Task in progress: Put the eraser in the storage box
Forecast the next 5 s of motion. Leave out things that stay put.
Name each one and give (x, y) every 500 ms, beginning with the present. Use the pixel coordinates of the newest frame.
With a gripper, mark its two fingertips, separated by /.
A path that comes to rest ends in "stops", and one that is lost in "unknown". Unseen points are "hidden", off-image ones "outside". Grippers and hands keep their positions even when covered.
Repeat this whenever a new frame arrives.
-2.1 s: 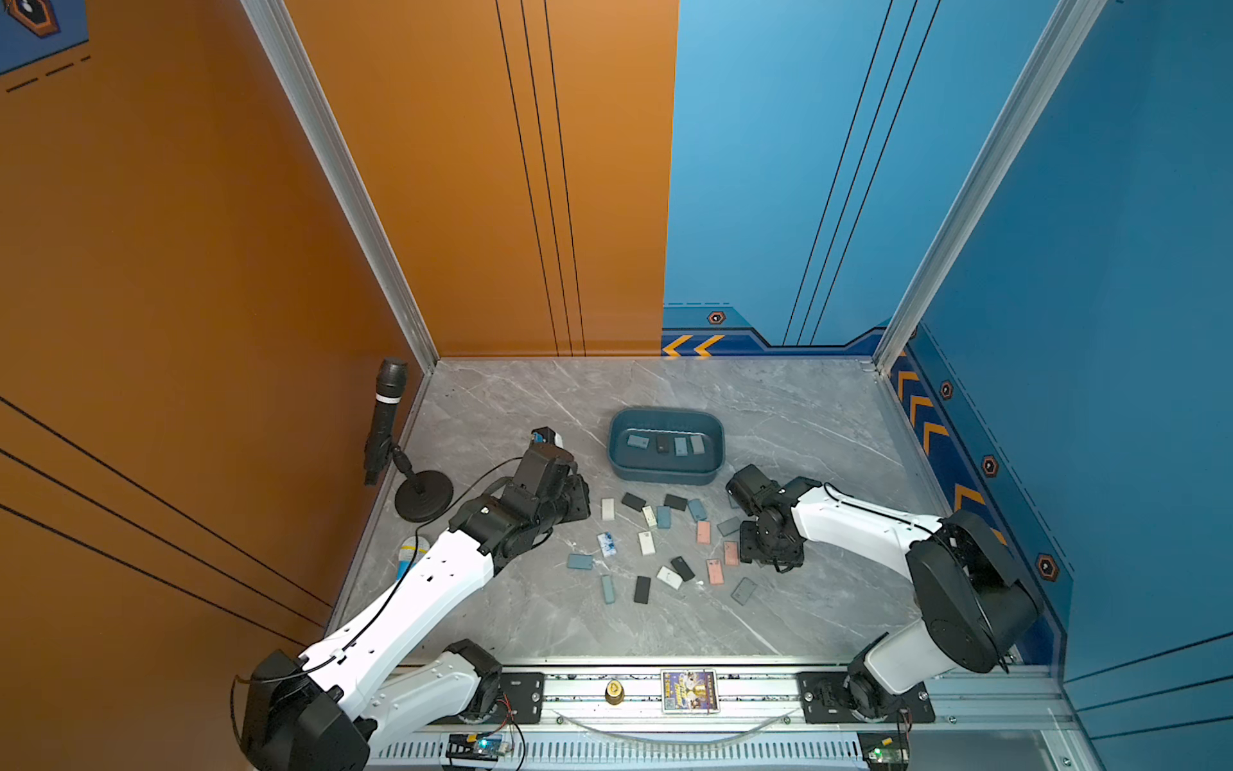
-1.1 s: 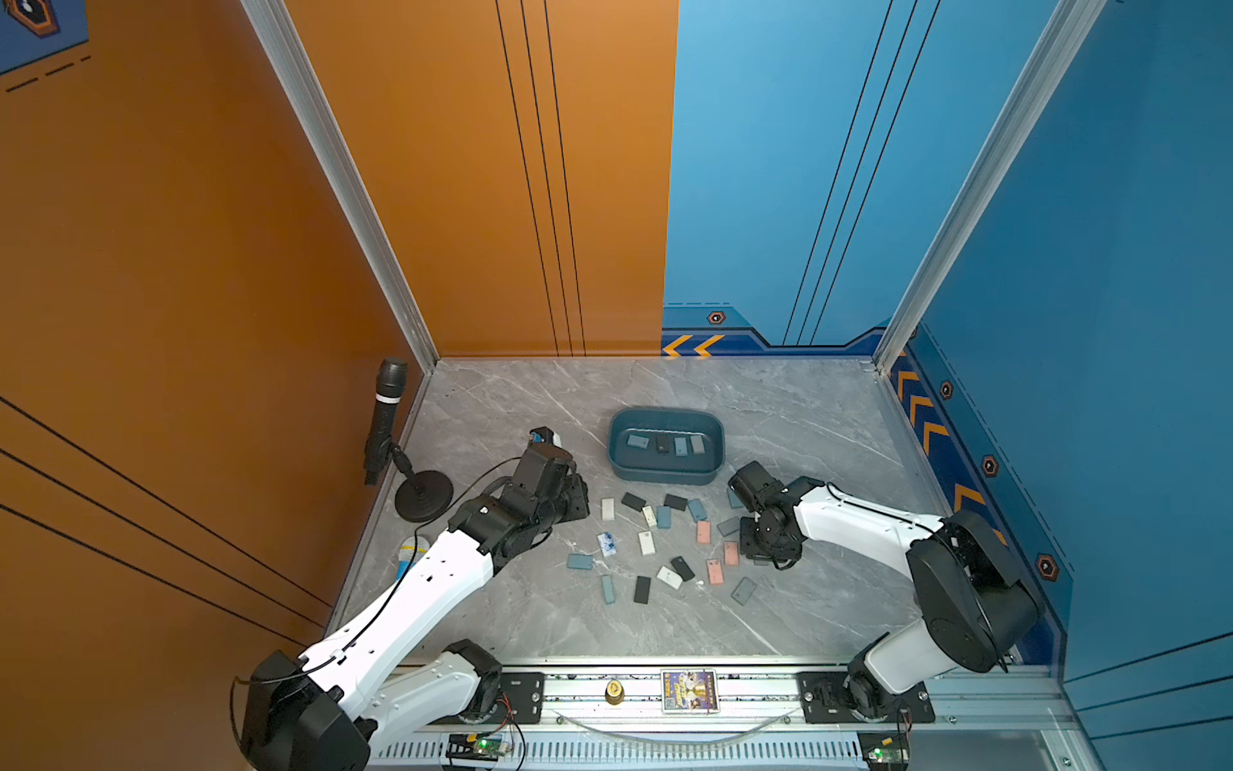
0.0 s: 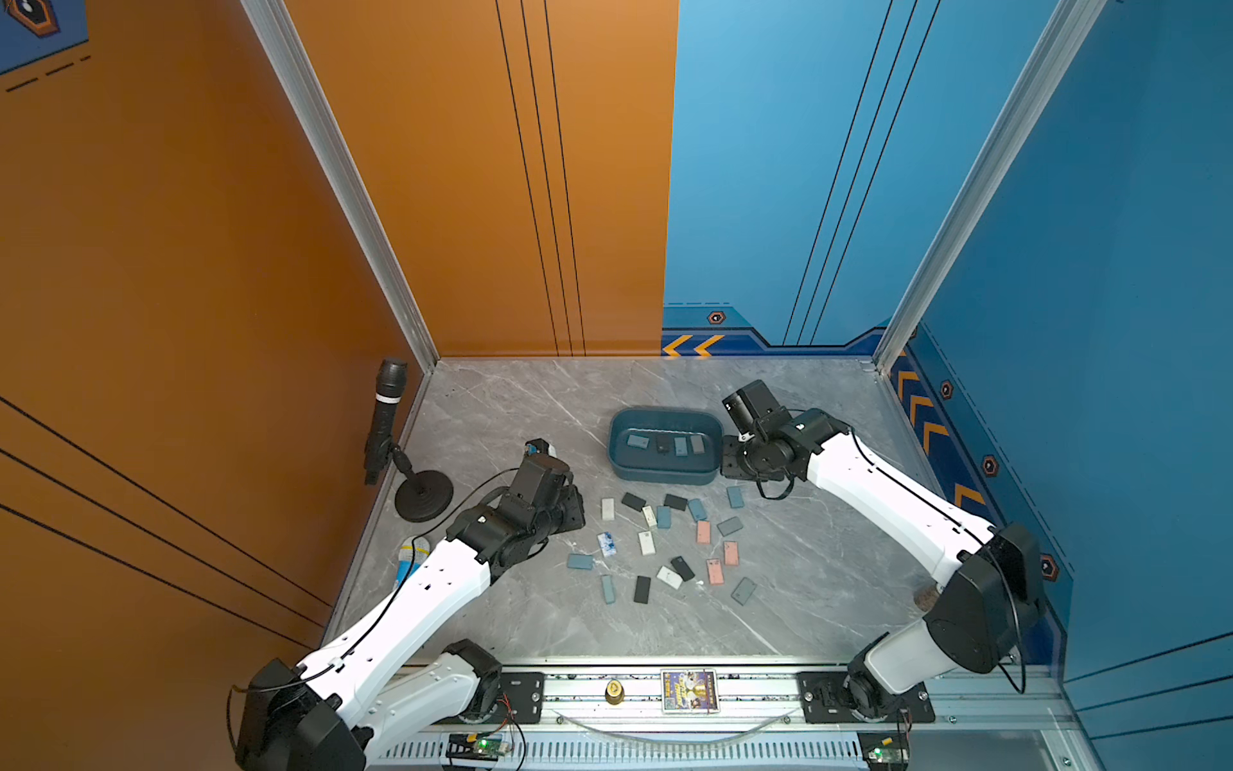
robot's left gripper: (563, 504)/(581, 500) (561, 507)/(578, 503) (560, 514)/(577, 510) (557, 519)/(575, 514) (556, 523)/(574, 518) (555, 524)/(575, 517) (555, 533)/(579, 526) (554, 562)/(576, 557) (554, 582)/(582, 580) (555, 574)/(584, 575) (556, 567)/(585, 569)
robot's right gripper: (727, 465)/(738, 466) (686, 441)/(696, 441) (655, 438)/(664, 438) (644, 451)/(652, 451) (642, 457)/(654, 458) (639, 455)/(657, 456) (651, 418)/(673, 419) (684, 447)/(708, 448) (714, 457)/(739, 460) stops

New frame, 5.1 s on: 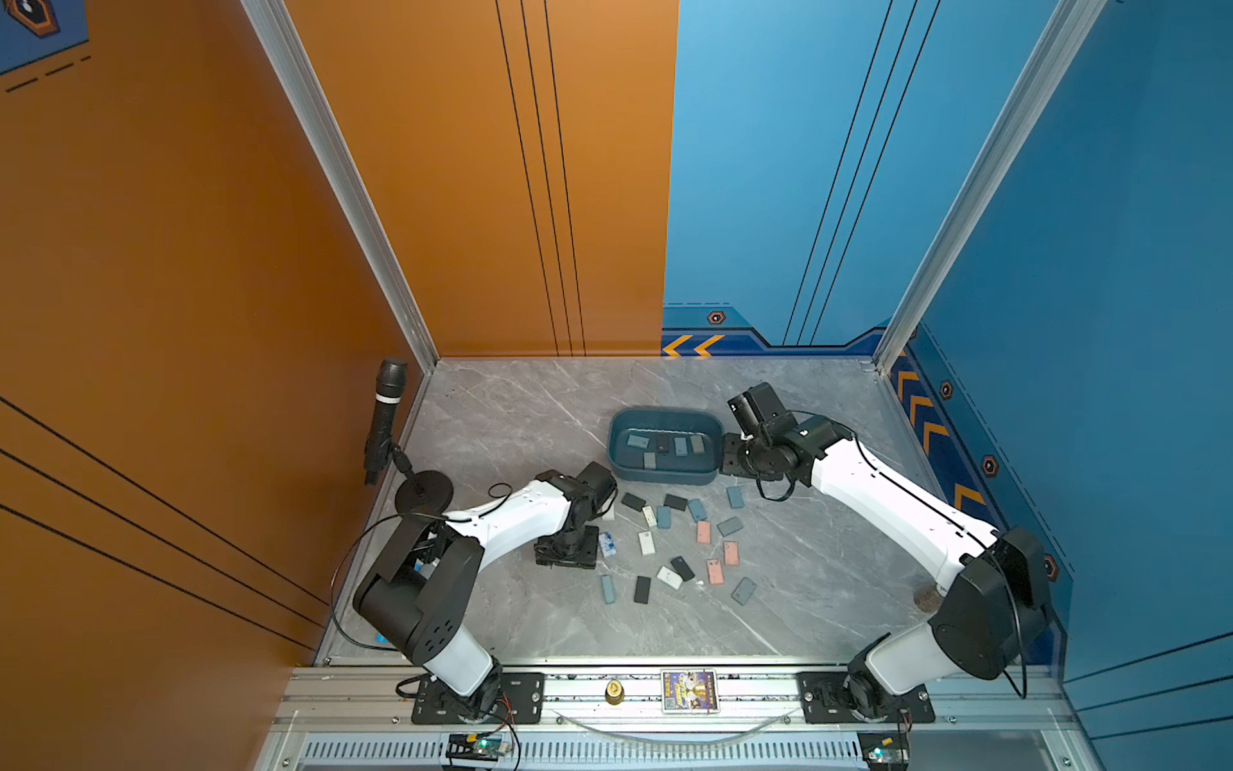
blue eraser: hidden (580, 561) hidden hidden hidden hidden hidden hidden hidden (665, 461) (665, 461)
robot's left gripper: (554, 562)/(583, 564) (558, 557)/(579, 557) (564, 564)/(580, 563) (568, 561)/(579, 560) (583, 514)/(593, 513) (623, 459)/(633, 458) (655, 454)/(664, 454) (661, 463)/(671, 462) (663, 464)/(682, 463) (667, 442)/(691, 441) (644, 438)/(669, 440)
robot's right gripper: (720, 459)/(744, 462) (721, 458)/(746, 462) (722, 458)/(747, 462) (723, 458)/(747, 463) (727, 461)/(752, 465) (748, 470)/(773, 476) (774, 479)/(799, 489) (787, 484)/(812, 494) (791, 488)/(817, 498) (781, 492)/(807, 502) (755, 501)/(781, 508)

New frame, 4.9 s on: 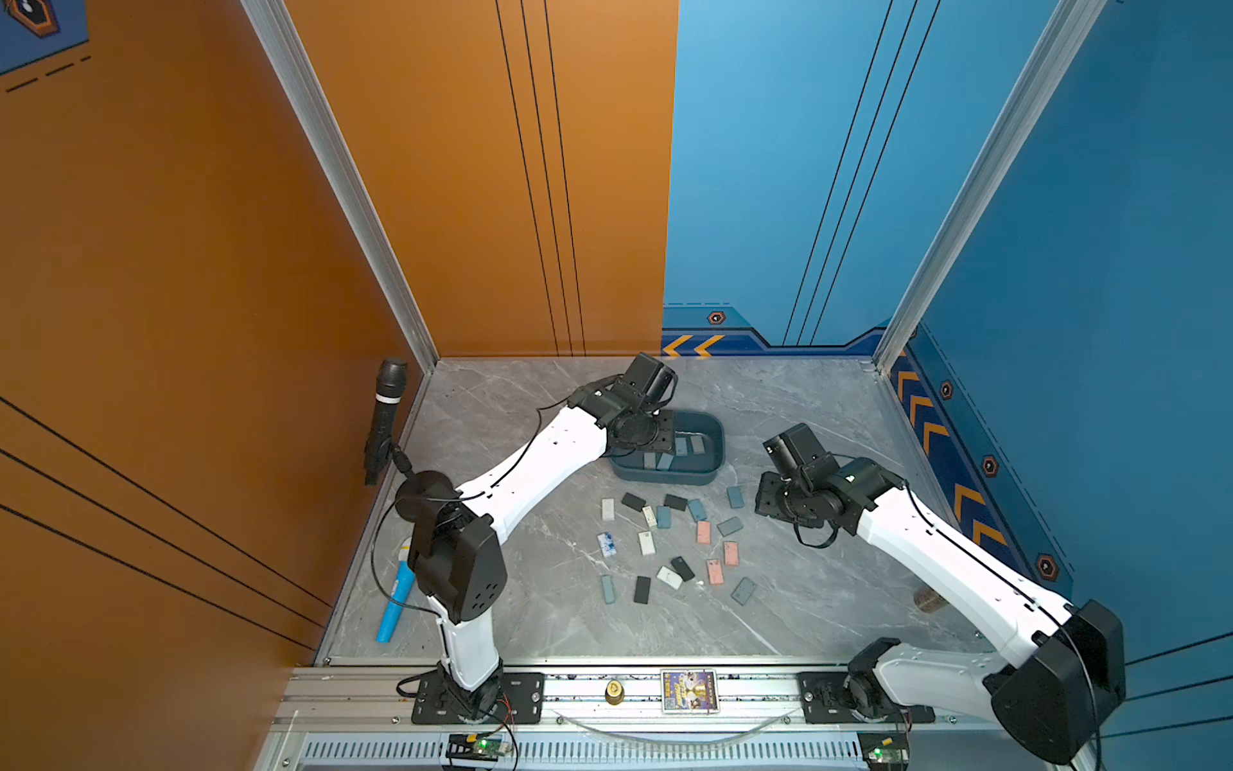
robot's left gripper: (648, 436)/(673, 437) (624, 454)/(650, 456) (612, 465)/(638, 467) (609, 472)/(635, 473) (608, 474)/(634, 474) (608, 475)/(634, 475) (608, 476)/(634, 477) (607, 480)/(633, 480) (601, 482)/(627, 482) (593, 486)/(618, 485) (577, 495)/(602, 492)
robot's right gripper: (757, 499)/(783, 506) (740, 525)/(767, 531) (731, 562)/(758, 567) (730, 581)/(758, 587) (730, 583)/(762, 590) (734, 588)/(760, 595) (742, 591)/(757, 596) (745, 592)/(756, 595) (750, 586)/(759, 589) (746, 568)/(756, 571) (724, 515)/(734, 517)

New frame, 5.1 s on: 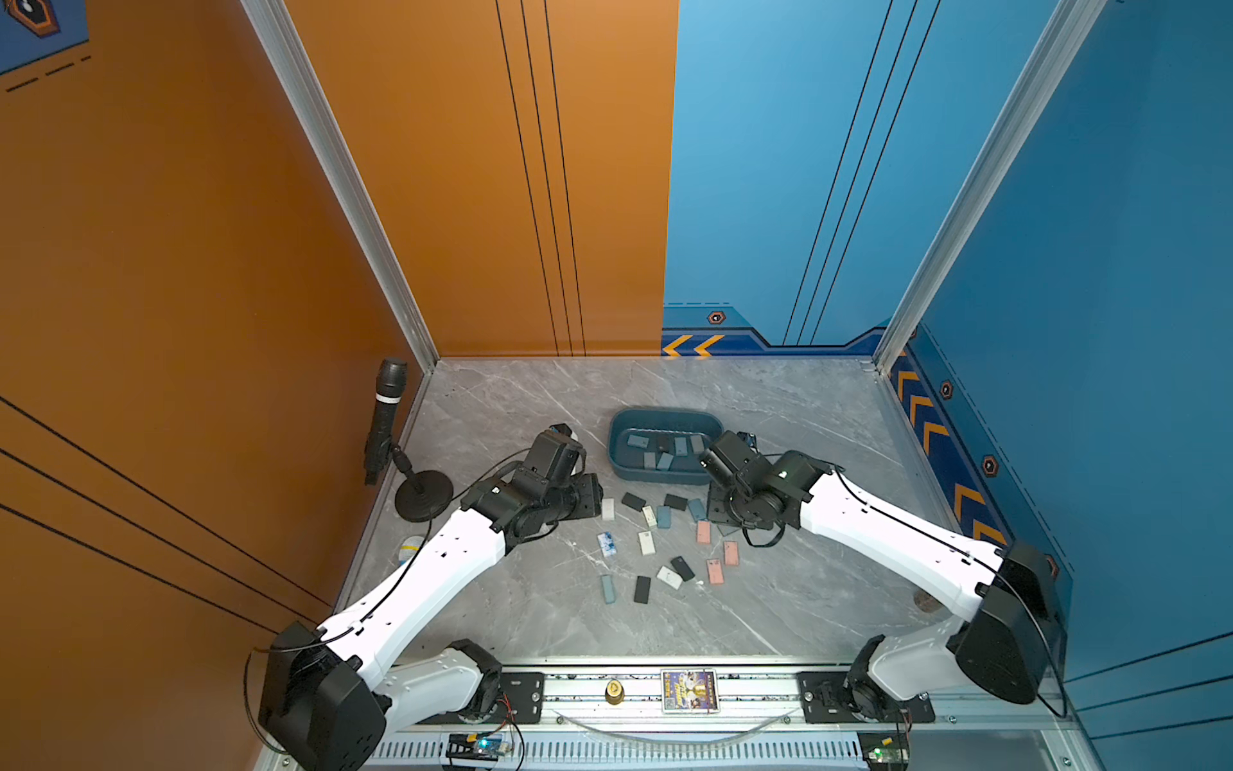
robot's left gripper: (576, 496)/(601, 493) (569, 509)/(594, 505) (566, 516)/(590, 511) (566, 519)/(590, 513) (566, 519)/(590, 513) (567, 523)/(591, 517) (572, 524)/(596, 519) (584, 534)/(609, 531) (593, 558)/(620, 556) (590, 579)/(619, 578) (587, 590)/(615, 588)
robot's right gripper: (720, 509)/(730, 511) (694, 460)/(703, 461) (687, 445)/(695, 445) (686, 455)/(693, 455) (681, 458)/(694, 458) (677, 451)/(697, 451) (677, 431)/(701, 431) (698, 463)/(724, 463) (724, 490)/(751, 493) (732, 497)/(759, 500) (731, 499)/(757, 503)

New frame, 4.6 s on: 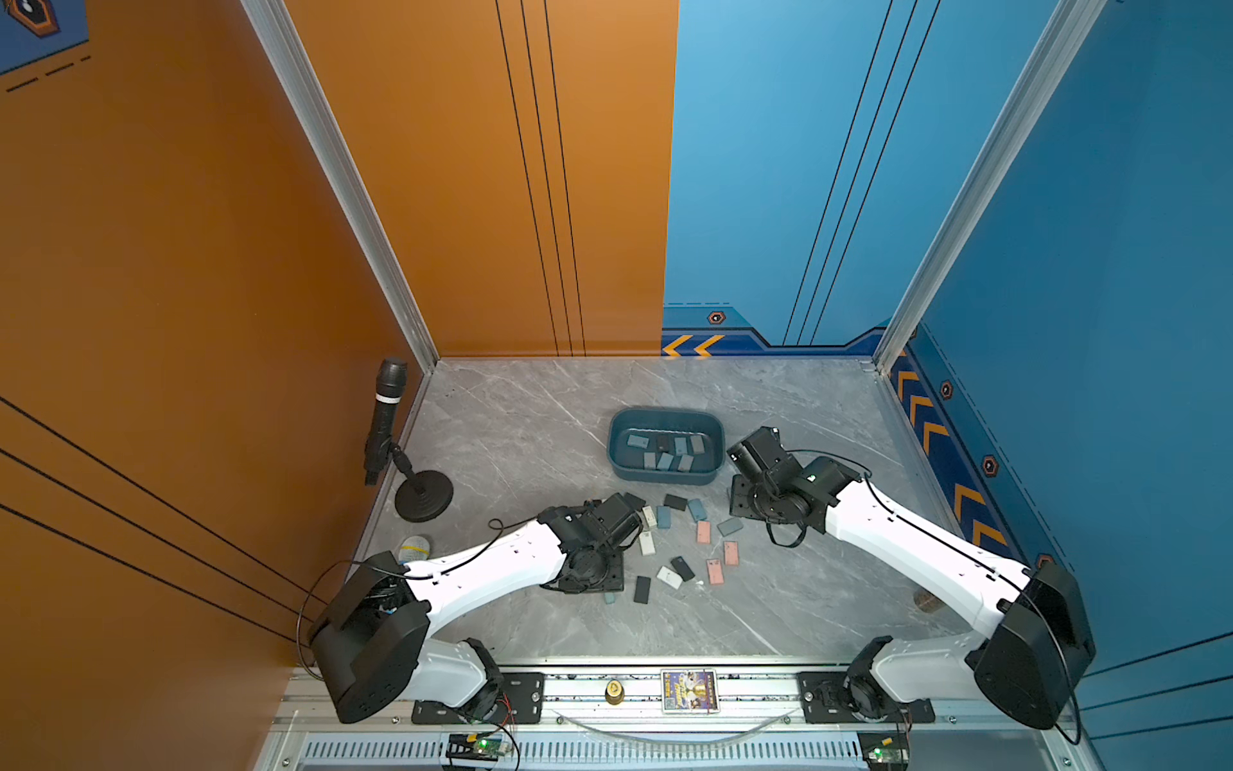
robot's left gripper: (588, 583)/(616, 581) (585, 593)/(614, 590) (584, 599)/(612, 596) (591, 597)/(619, 595) (596, 596)/(615, 595) (603, 591)/(612, 590) (600, 558)/(609, 557) (594, 512)/(603, 511) (602, 474)/(610, 472) (613, 446)/(621, 445) (643, 434)/(650, 433)

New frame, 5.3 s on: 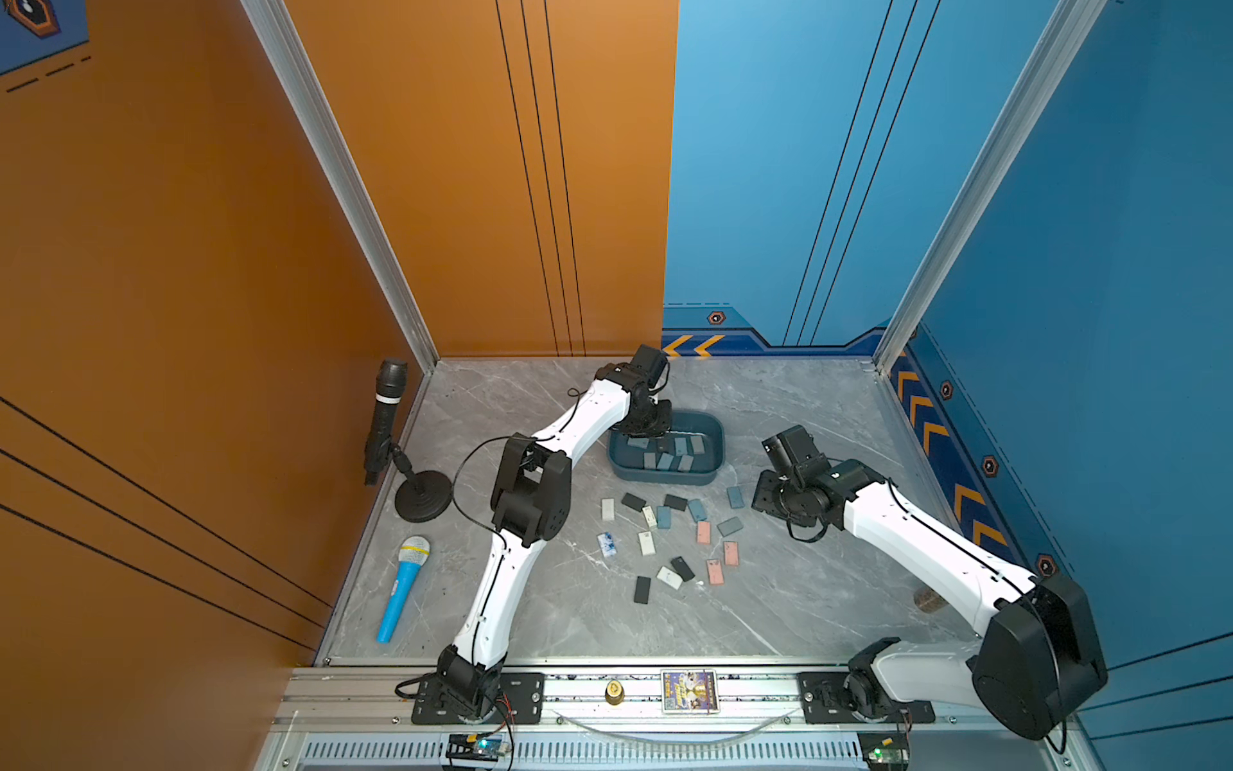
robot's left gripper: (658, 433)/(664, 433) (657, 437)/(663, 436) (650, 441)/(663, 440) (649, 438)/(672, 436) (648, 426)/(675, 425) (621, 440)/(651, 439) (577, 487)/(608, 486) (559, 518)/(589, 515) stops
robot's right gripper: (756, 496)/(781, 506) (758, 497)/(782, 507) (756, 503)/(781, 512) (755, 504)/(783, 515) (749, 506)/(779, 516) (741, 510)/(775, 520) (743, 515)/(778, 525) (739, 514)/(772, 521) (730, 505)/(760, 510) (729, 503)/(751, 507) (733, 504)/(744, 506)

